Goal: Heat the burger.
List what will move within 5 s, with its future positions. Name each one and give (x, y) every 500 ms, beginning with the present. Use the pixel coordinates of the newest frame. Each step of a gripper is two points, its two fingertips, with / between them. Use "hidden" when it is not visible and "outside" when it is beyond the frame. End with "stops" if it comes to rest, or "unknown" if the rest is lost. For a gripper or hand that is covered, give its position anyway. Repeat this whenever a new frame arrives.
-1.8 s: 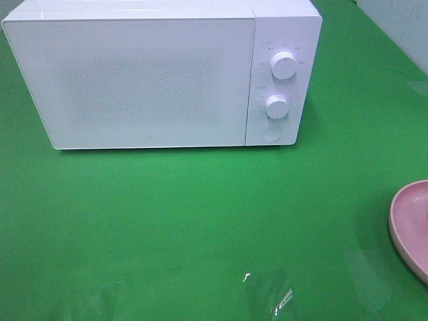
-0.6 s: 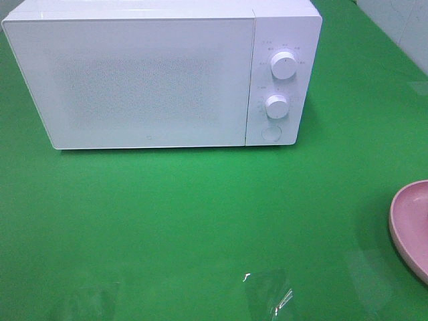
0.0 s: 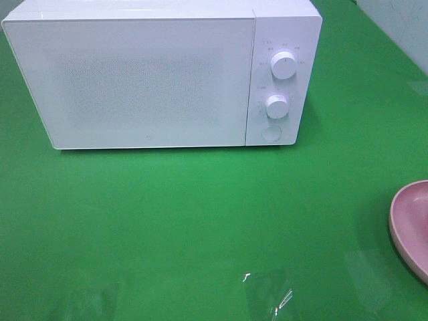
black robot gripper: outside outside (379, 64)/(384, 63) (370, 78)/(377, 76) (339, 98)/(345, 96) (302, 124)/(308, 124) (297, 130)/(303, 129) (286, 146)/(292, 145) (296, 142)/(302, 144) (290, 153)/(293, 157) (286, 135)/(288, 140)

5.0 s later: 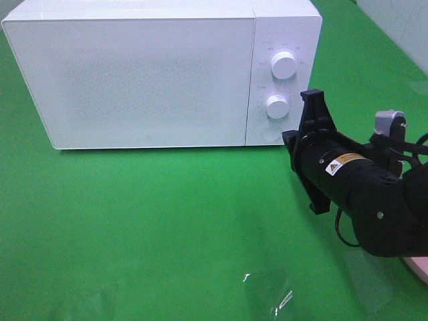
white microwave door: (135, 84) (135, 84) (135, 84) (135, 84) (135, 84) (135, 84) (131, 94) (118, 115) (87, 144) (72, 154) (66, 158)
black robot gripper: (286, 135)/(288, 140) (270, 148)/(271, 153) (268, 134)/(269, 138) (271, 133)/(271, 137) (272, 132)/(273, 137) (271, 132)/(272, 136) (270, 131)/(270, 135) (269, 130)/(270, 134) (269, 131)/(270, 135) (269, 131)/(270, 136) (262, 139)/(263, 143)

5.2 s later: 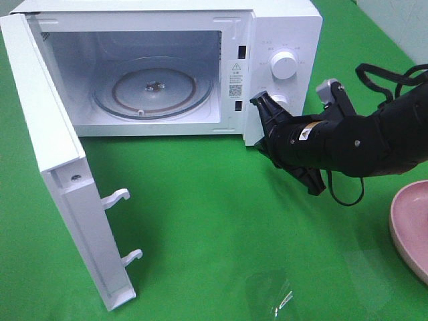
black robot gripper: (257, 143)/(259, 147) (266, 160)/(270, 162) (309, 186)/(315, 187) (351, 212)/(360, 212) (377, 225)/(390, 222) (393, 229)/(411, 222) (390, 245)/(414, 231) (383, 259)/(412, 238) (381, 265)/(412, 242) (396, 264)/(413, 245) (401, 258)/(410, 248)

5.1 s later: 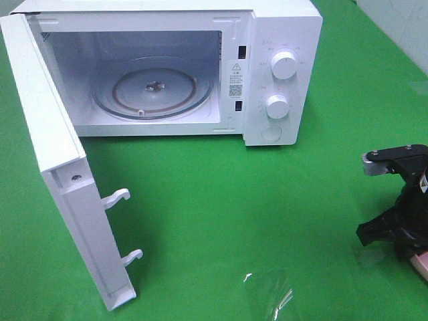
pink plate: (425, 229) hidden hidden hidden (425, 182) (409, 178) (375, 173) (338, 170) (309, 172) (290, 170) (274, 166)
burger: hidden hidden hidden hidden hidden (409, 144) (380, 142) (332, 137) (292, 140) (265, 139) (246, 137)
black robot gripper: (402, 256)/(410, 248) (419, 263)/(424, 256) (421, 252)/(426, 246) (424, 241)/(427, 235) (418, 235)/(421, 229) (401, 229)/(403, 221) (378, 223)/(379, 215) (356, 218)/(356, 209) (339, 217)/(339, 207) (326, 209)/(326, 200) (319, 198)/(319, 189)

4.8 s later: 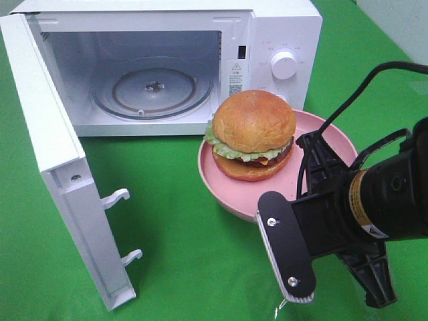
pink plate: (278, 165) (269, 167) (258, 173) (250, 158) (230, 150) (211, 143) (189, 132) (173, 128) (163, 119) (164, 103) (165, 93)
burger: (251, 135) (240, 140) (229, 148) (225, 132) (205, 126) (186, 121) (165, 111) (151, 107) (143, 97) (146, 78) (148, 66)
black robot gripper: (318, 199)/(319, 190) (319, 197)/(320, 187) (318, 198)/(320, 189) (310, 183)/(312, 173) (286, 174)/(287, 165) (261, 165)/(263, 156) (235, 152)/(237, 144) (214, 146)/(215, 138) (197, 137)/(198, 129) (187, 123)/(188, 117) (180, 115)/(181, 109)

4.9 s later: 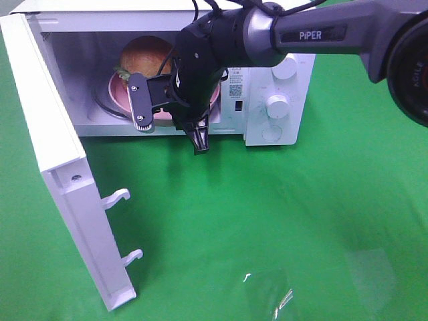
black robot gripper: (181, 116)/(181, 110) (177, 112)/(178, 106) (177, 114)/(177, 103) (175, 119)/(176, 102) (179, 129)/(181, 104) (196, 141)/(198, 109) (219, 156)/(221, 117) (244, 166)/(255, 128) (297, 189)/(314, 157) (364, 229)/(385, 197) outside

